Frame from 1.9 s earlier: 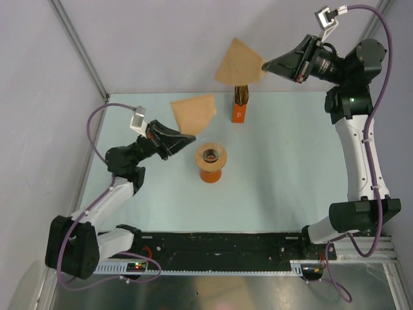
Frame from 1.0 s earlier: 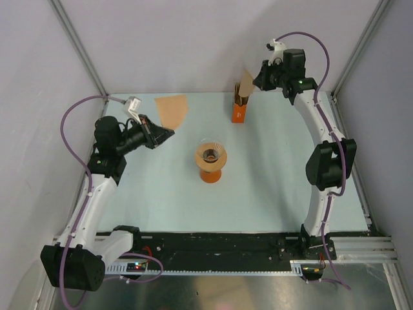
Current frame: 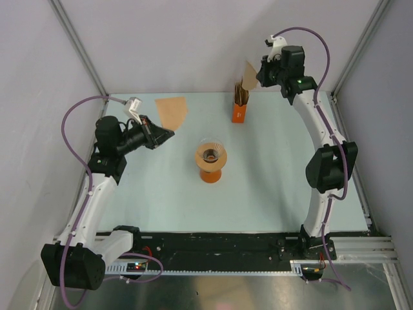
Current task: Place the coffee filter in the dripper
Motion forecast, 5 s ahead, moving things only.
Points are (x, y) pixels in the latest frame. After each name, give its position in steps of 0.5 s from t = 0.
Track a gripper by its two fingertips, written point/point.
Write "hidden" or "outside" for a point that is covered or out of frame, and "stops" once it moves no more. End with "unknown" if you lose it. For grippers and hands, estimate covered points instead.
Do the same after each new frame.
brown paper coffee filter: (172, 111) (172, 111) (172, 112) (172, 112) (172, 112) (172, 112) (177, 115) (189, 124) (199, 134) (203, 140) (206, 141)
brown paper coffee filter: (250, 77) (249, 76) (249, 75) (250, 73) (247, 76) (245, 83) (244, 93) stops
robot's left gripper: (173, 132)/(173, 132) (173, 132)/(173, 132) (173, 132)/(173, 132) (173, 132)/(173, 132) (174, 132)/(174, 132) (173, 132)/(173, 132) (175, 133)/(175, 133) (187, 147)/(187, 147) (191, 159)/(191, 159) (192, 165)/(192, 165) (193, 164)/(193, 164)
robot's right gripper: (257, 77)/(257, 77) (257, 76)/(257, 76) (256, 74)/(256, 74) (254, 74)/(254, 74) (251, 77)/(251, 77) (248, 84)/(248, 84) (239, 99)/(251, 97) (248, 100)/(263, 82) (255, 134)/(266, 116) (250, 150)/(257, 122) (236, 166)/(242, 144)

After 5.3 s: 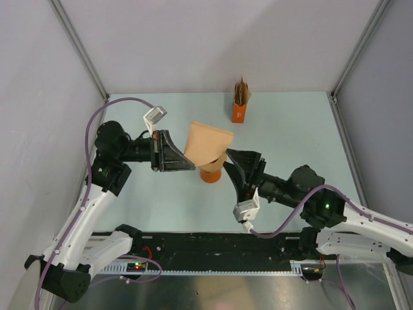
brown paper coffee filter: (207, 142) (207, 144) (208, 146) (210, 137) (205, 128) (201, 126) (198, 127) (194, 125) stops
robot's left gripper: (195, 166)/(195, 166) (195, 167)/(195, 167) (197, 169)/(197, 169) (184, 141)/(186, 148) (157, 121)/(175, 135) (168, 118)/(189, 129) (168, 118)/(189, 129) (167, 118)/(189, 128) (167, 117)/(186, 125) (164, 114)/(185, 123) (170, 119)/(186, 128)
robot's right gripper: (223, 163)/(226, 151) (223, 154)/(225, 146) (218, 147)/(219, 142) (221, 137)/(221, 137) (222, 120)/(222, 120) (215, 126)/(215, 126) (209, 127)/(209, 127) (209, 123)/(209, 123) (207, 124)/(207, 124) (203, 126)/(203, 126) (203, 126)/(203, 126)

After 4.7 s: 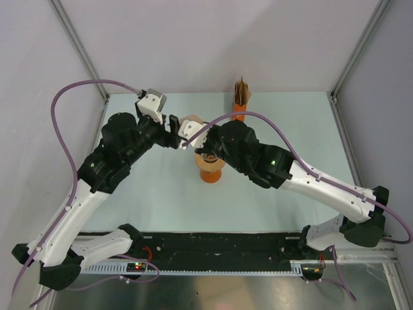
robot's left gripper: (167, 116)/(187, 125) (167, 118)/(186, 128) (177, 124)/(185, 129) (183, 127)/(183, 127) (182, 124)/(182, 124) (167, 118)/(185, 123) (162, 113)/(184, 121) (168, 114)/(187, 122) (172, 117)/(186, 123) (179, 120)/(184, 122) (181, 117)/(181, 117)
robot's right gripper: (203, 126)/(203, 126) (203, 126)/(203, 126) (203, 126)/(203, 126) (204, 123)/(208, 116) (210, 118)/(211, 117) (206, 117)/(206, 117) (205, 119)/(205, 119) (204, 124)/(204, 124) (203, 122)/(203, 122) (201, 119)/(201, 119) (196, 122)/(203, 113)

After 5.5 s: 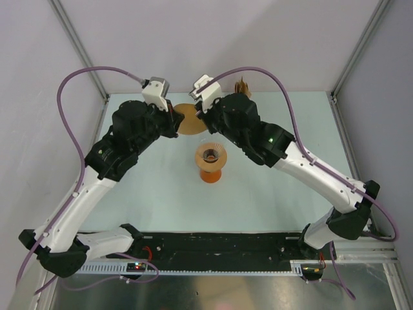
brown paper coffee filter: (190, 119) (192, 119) (197, 120) (215, 131) (217, 177) (217, 179) (216, 180) (216, 176) (212, 165) (194, 107) (191, 92)
robot's left gripper: (183, 114)/(183, 114) (189, 116)/(189, 116) (186, 115)/(196, 118) (163, 121)/(182, 142) (179, 147)/(187, 175) (192, 164)/(194, 190) (200, 174)/(199, 191) (201, 180)/(201, 186) (196, 174)/(196, 174) (192, 128)/(192, 128) (196, 110)/(196, 110)
robot's right gripper: (200, 110)/(202, 108) (196, 111)/(196, 111) (199, 108)/(199, 108) (214, 119)/(214, 119) (210, 165)/(210, 165) (209, 171)/(209, 171) (207, 172)/(207, 172) (207, 172)/(207, 172) (216, 157)/(215, 129) (236, 116)/(243, 105) (220, 120)/(222, 111)

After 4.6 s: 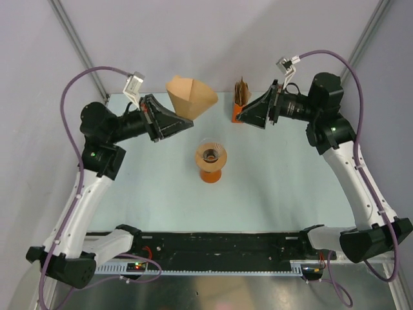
brown paper coffee filter: (192, 97) (190, 90) (191, 88) (194, 90) (197, 92) (197, 92) (197, 92) (197, 93) (197, 94) (196, 96) (196, 100)
robot's left gripper: (193, 122)/(193, 122) (196, 109)/(196, 109) (200, 111)/(200, 111) (203, 113)/(203, 113) (204, 113)/(204, 113) (204, 113)/(204, 113) (204, 113)/(204, 113) (204, 113)/(204, 113) (196, 109)/(195, 111) (196, 112)/(197, 113) (193, 110)/(194, 110)
robot's right gripper: (236, 116)/(242, 109) (215, 116)/(217, 108) (200, 113)/(205, 105) (195, 106)/(198, 103) (203, 95)/(203, 95) (213, 81)/(215, 80) (207, 93)/(209, 90) (201, 97)/(202, 96) (203, 96)/(203, 96) (201, 99)/(201, 99) (201, 104)/(201, 104)

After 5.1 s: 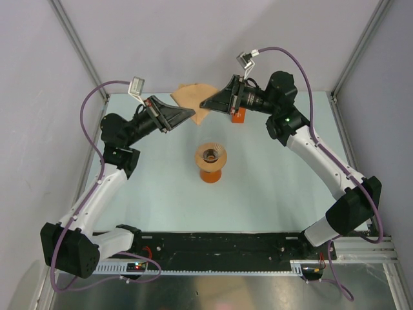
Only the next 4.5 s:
brown paper coffee filter: (196, 101) (195, 96) (194, 94) (193, 96) (196, 104) (202, 119) (207, 143) (207, 160) (206, 166) (205, 170)
robot's left gripper: (194, 110)/(194, 110) (192, 107)/(192, 107) (191, 105)/(191, 105) (184, 100)/(184, 100) (172, 92)/(172, 92) (157, 95)/(162, 98) (179, 137)/(186, 154) (186, 151)/(191, 169) (190, 151)/(194, 168) (198, 161)/(200, 172)
robot's right gripper: (201, 104)/(201, 104) (196, 113)/(198, 113) (193, 114)/(193, 114) (193, 117)/(193, 117) (194, 119)/(194, 119) (208, 136)/(208, 136) (218, 159)/(218, 159) (220, 172)/(220, 172) (219, 177)/(219, 177) (215, 179)/(215, 179)

